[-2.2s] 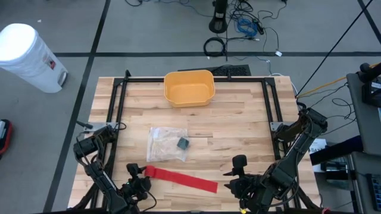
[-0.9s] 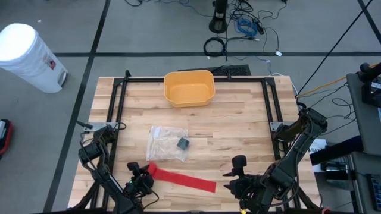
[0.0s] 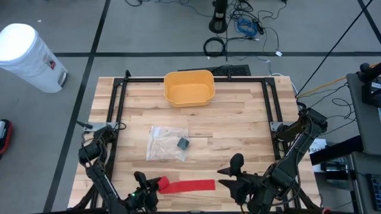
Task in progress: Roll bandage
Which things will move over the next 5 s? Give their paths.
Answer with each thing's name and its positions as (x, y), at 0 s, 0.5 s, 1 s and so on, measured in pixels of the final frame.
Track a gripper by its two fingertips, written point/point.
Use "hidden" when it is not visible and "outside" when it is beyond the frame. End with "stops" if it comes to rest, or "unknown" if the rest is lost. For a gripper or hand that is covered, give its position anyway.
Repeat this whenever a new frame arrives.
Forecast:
red bandage roll: (185, 185) (184, 182) (188, 178) (213, 192) (227, 183) (226, 169) (229, 167) (235, 152) (232, 133) (195, 125) (170, 126)
robot's left gripper: (161, 177)/(162, 180) (174, 171)/(175, 174) (187, 172)/(188, 175) (224, 192)/(223, 196) (239, 163)/(238, 167) (229, 161)/(227, 165) (236, 158)/(235, 162) (245, 135)/(244, 139) (237, 114)/(237, 118) (195, 98)/(195, 103) (168, 104)/(169, 109)
robot's right gripper: (219, 180)/(218, 172) (212, 176)/(211, 169) (214, 185)/(213, 178) (240, 185)/(240, 177) (246, 163)/(249, 155) (248, 146)/(251, 138) (250, 137)/(254, 129) (252, 131)/(256, 124) stops

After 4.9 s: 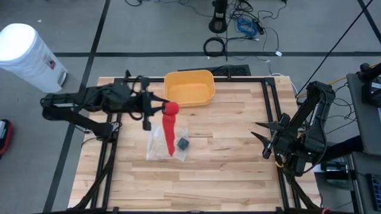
red bandage roll: (170, 125) (172, 132) (181, 145) (180, 149) (180, 153) (183, 155) (184, 157) (186, 158) (190, 161) (199, 167) (203, 168)
robot's left gripper: (171, 101)/(171, 106) (173, 117)/(174, 121) (184, 134)/(184, 138) (183, 141)/(183, 145) (181, 144)/(181, 149) (185, 147)/(185, 151) (191, 147)/(192, 152) (190, 145)/(191, 150) (186, 152)/(187, 160) (185, 155)/(186, 164) (189, 145)/(190, 155)
robot's right gripper: (252, 132)/(256, 124) (250, 132)/(255, 124) (231, 151)/(232, 142) (203, 154)/(202, 145) (194, 157)/(195, 149) (193, 156)/(194, 148) (192, 152)/(193, 146) (193, 151)/(193, 149) (194, 156)/(195, 154) (204, 164)/(204, 162) (203, 158)/(203, 156)

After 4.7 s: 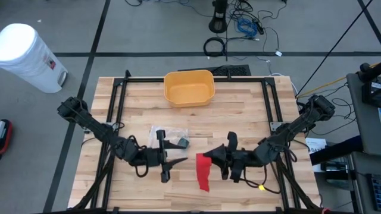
robot's left gripper: (186, 148)/(187, 159) (190, 146)/(191, 156) (192, 145)/(193, 154) (198, 147)/(199, 157) (197, 149)/(198, 159) (197, 150)/(198, 160) (199, 147)/(200, 157) (200, 150)/(200, 159) (201, 148)/(201, 157) (201, 152)/(201, 156) (201, 153)/(201, 154)

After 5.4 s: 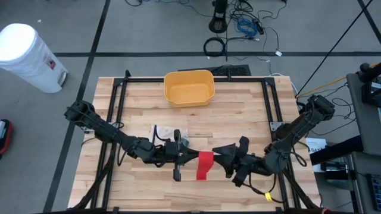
robot's left gripper: (201, 153)/(201, 154) (201, 152)/(201, 154) (201, 150)/(201, 151) (201, 150)/(201, 151) (201, 150)/(201, 151) (201, 150)/(201, 151) (201, 150)/(201, 151) (200, 143)/(200, 144) (201, 147)/(201, 148) (198, 155)/(198, 156) (198, 157)/(198, 158)
robot's right gripper: (210, 157)/(212, 151) (221, 170)/(223, 166) (211, 173)/(209, 177) (209, 170)/(206, 175) (209, 166)/(205, 171) (206, 167)/(203, 173) (204, 170)/(204, 170) (207, 183)/(207, 183) (208, 187)/(208, 188) (203, 169)/(203, 169) (211, 149)/(211, 149)

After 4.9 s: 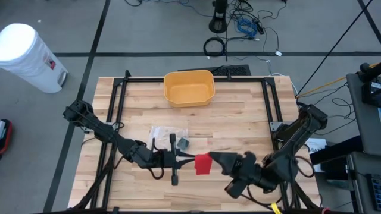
red bandage roll: (203, 164) (202, 168) (199, 167) (192, 171) stops
robot's left gripper: (198, 157)/(198, 158) (198, 160)/(198, 161) (194, 158)/(194, 159) (190, 161)/(190, 162) (187, 159)/(187, 160) stops
robot's right gripper: (209, 153)/(209, 153) (211, 134)/(211, 134) (216, 164)/(216, 164) (214, 180)/(213, 177) (206, 180)/(202, 181) (203, 182)/(198, 186) (201, 182)/(196, 188) (199, 180)/(192, 186) (195, 180)/(189, 186) (192, 180)/(188, 183) (190, 184)/(187, 187)

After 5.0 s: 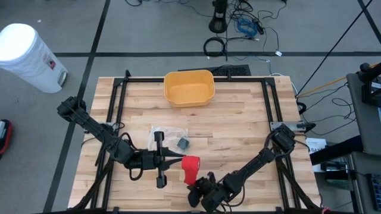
red bandage roll: (190, 168) (191, 171) (192, 174) (192, 177) (193, 176) (196, 162) (193, 156) (190, 152) (190, 152) (184, 159) (181, 160)
robot's left gripper: (186, 156)/(186, 158) (186, 156)/(186, 157) (185, 144)/(185, 145) (184, 141)/(184, 142) (186, 150)/(187, 151) (187, 153)/(188, 154) (188, 158)/(188, 159) (184, 172)/(184, 173) (179, 178)/(179, 179) (170, 189)/(170, 190) (168, 180)/(168, 181)
robot's right gripper: (190, 184)/(187, 187) (190, 188)/(190, 188) (185, 206)/(185, 206) (187, 213)/(187, 213) (193, 201)/(193, 201) (197, 168)/(197, 168) (188, 150)/(188, 150) (187, 120)/(187, 120) (191, 110)/(191, 110) (191, 112)/(191, 112) (193, 114)/(193, 114)

